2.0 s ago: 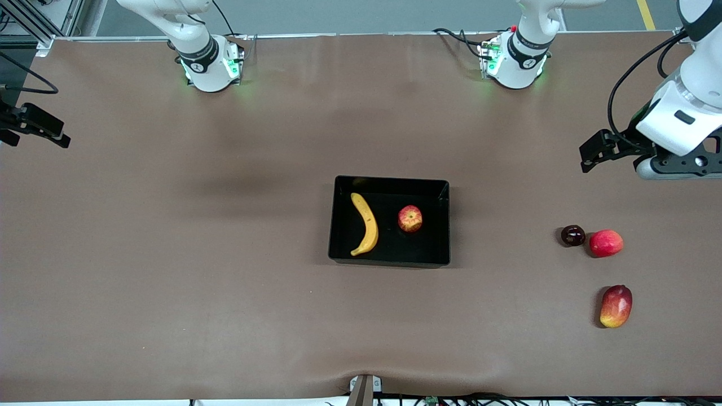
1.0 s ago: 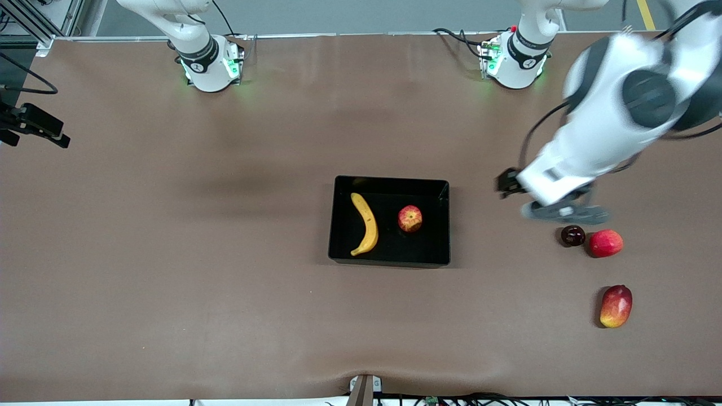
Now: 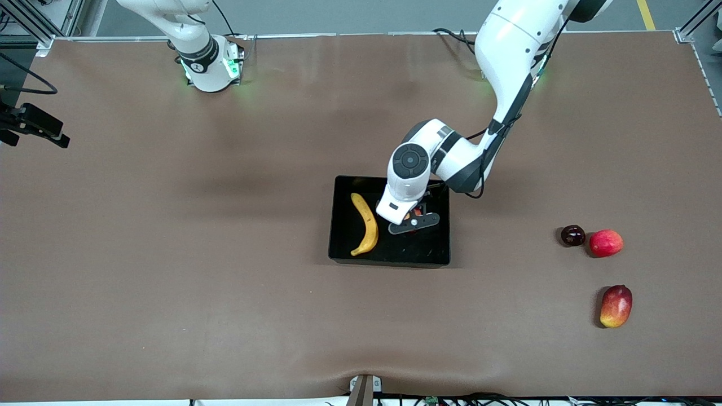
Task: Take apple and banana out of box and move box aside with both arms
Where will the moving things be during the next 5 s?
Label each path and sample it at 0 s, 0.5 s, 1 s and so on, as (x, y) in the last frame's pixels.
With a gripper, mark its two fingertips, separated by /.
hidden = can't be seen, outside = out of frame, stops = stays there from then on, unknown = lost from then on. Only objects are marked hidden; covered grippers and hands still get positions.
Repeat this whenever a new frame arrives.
red-yellow apple: (411, 219) hidden (416, 229) (427, 236) (498, 260) (517, 263) (534, 266) (538, 267) (538, 267) hidden (538, 267)
robot's left gripper: (388, 213)/(417, 206) (395, 217)/(420, 209) (404, 228)/(424, 221) (413, 232)/(437, 225) (487, 256)/(511, 250) (517, 264)/(539, 259) (522, 266)/(544, 260) (526, 267)/(548, 263) (525, 273)/(557, 267) (510, 266)/(547, 260) (448, 245)/(484, 240)

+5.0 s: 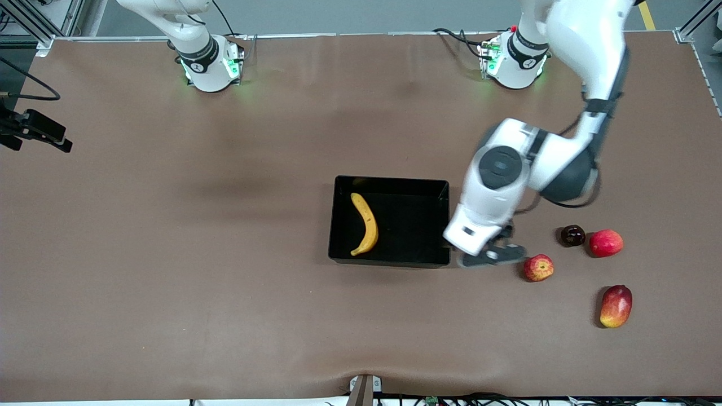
yellow banana: (367, 224) (367, 224) (367, 224) (366, 225) (362, 226) (362, 230) (395, 235) (469, 254) (543, 272) (571, 283) (572, 289)
robot's left gripper: (454, 248)/(491, 242) (372, 219)/(406, 215) (355, 222)/(386, 221) (351, 227)/(380, 226) (355, 231)/(370, 230) (356, 234)/(368, 234) (391, 238)/(405, 237) (462, 269)/(477, 270) (538, 282)/(552, 285) (577, 297)/(591, 302) (568, 300)/(581, 304)
robot's right gripper: (22, 146)/(68, 148) (22, 146)/(68, 148) (22, 147)/(68, 148) (20, 150)/(65, 153) (46, 170)/(87, 173) (113, 207)/(148, 205) (191, 219)/(225, 217) (267, 221)/(300, 221) (310, 221)/(339, 220) (328, 220)/(335, 220) (330, 224)/(332, 224)

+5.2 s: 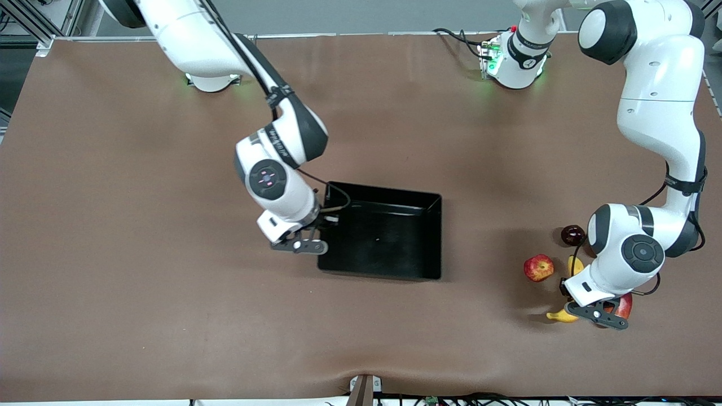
black box: (380, 231) (330, 237) (242, 237) (202, 229) (169, 223) stops
robot's left gripper: (571, 299)/(584, 304) (568, 300)/(595, 307) (578, 291)/(618, 293) (609, 247)/(657, 245) (624, 192)/(676, 190) (612, 151)/(662, 150) (610, 140)/(661, 139) (609, 142)/(660, 141) (613, 140)/(663, 139) stops
robot's right gripper: (322, 227)/(324, 227) (264, 235)/(266, 235) (175, 239)/(177, 239) (121, 235)/(123, 235) (108, 232)/(110, 232) (111, 228)/(113, 228) (110, 224)/(115, 224) (63, 241)/(90, 237) (14, 254)/(56, 244) (35, 210)/(79, 206) (36, 150)/(83, 146)

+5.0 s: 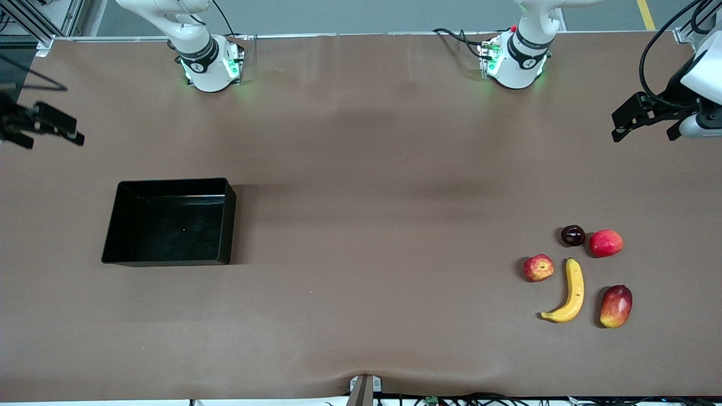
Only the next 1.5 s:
robot's right gripper: (35, 146)/(82, 143) (25, 135)/(75, 134) stops

